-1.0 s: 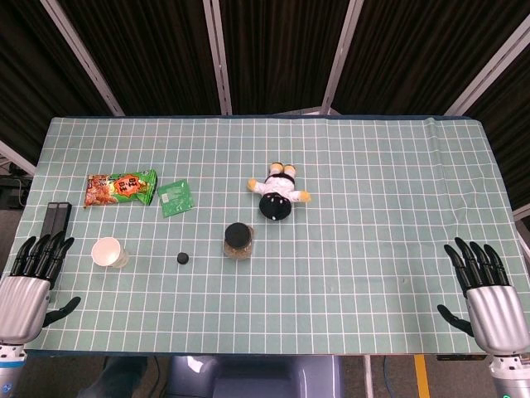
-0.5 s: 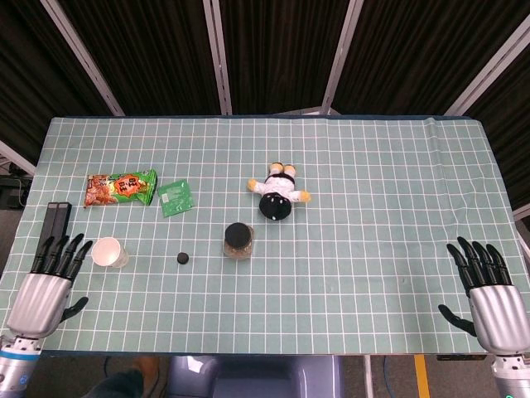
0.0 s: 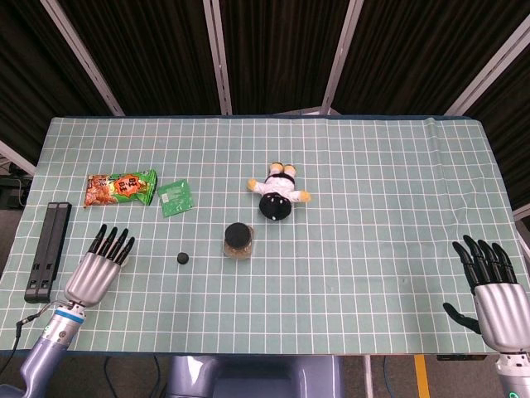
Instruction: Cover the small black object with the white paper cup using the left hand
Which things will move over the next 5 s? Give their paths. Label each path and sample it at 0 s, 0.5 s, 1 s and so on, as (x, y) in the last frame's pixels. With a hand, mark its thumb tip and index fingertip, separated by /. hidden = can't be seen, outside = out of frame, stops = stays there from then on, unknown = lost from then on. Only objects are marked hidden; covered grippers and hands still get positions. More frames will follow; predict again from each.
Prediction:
white paper cup: (109, 253) (109, 253) (104, 249) (123, 238) (143, 228) (157, 226) (157, 229) (157, 235) (157, 235) (162, 232) (176, 237)
left robot hand: (118, 267)/(133, 238) (124, 264)/(143, 241) (116, 261)/(131, 241) (126, 249)/(126, 226) (144, 239)/(135, 212) (151, 241)/(139, 191) (154, 236)/(164, 202) (161, 242)/(177, 213) (161, 244)/(171, 220) (167, 243)/(169, 217) (184, 246)/(179, 218)

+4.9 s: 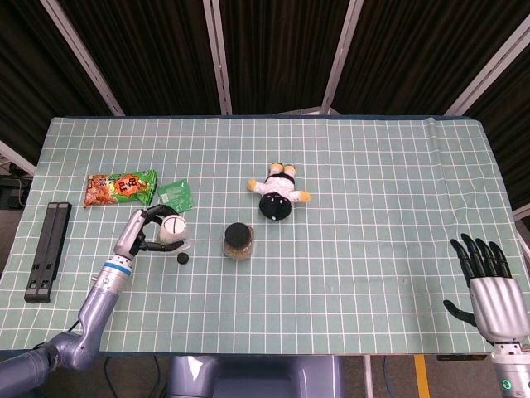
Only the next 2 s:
white paper cup: (174, 234) (182, 248) stops
left robot hand: (182, 243)/(177, 215) (190, 256)/(187, 231) (190, 257)/(188, 226) (179, 259)/(168, 208) (138, 266)/(124, 208)

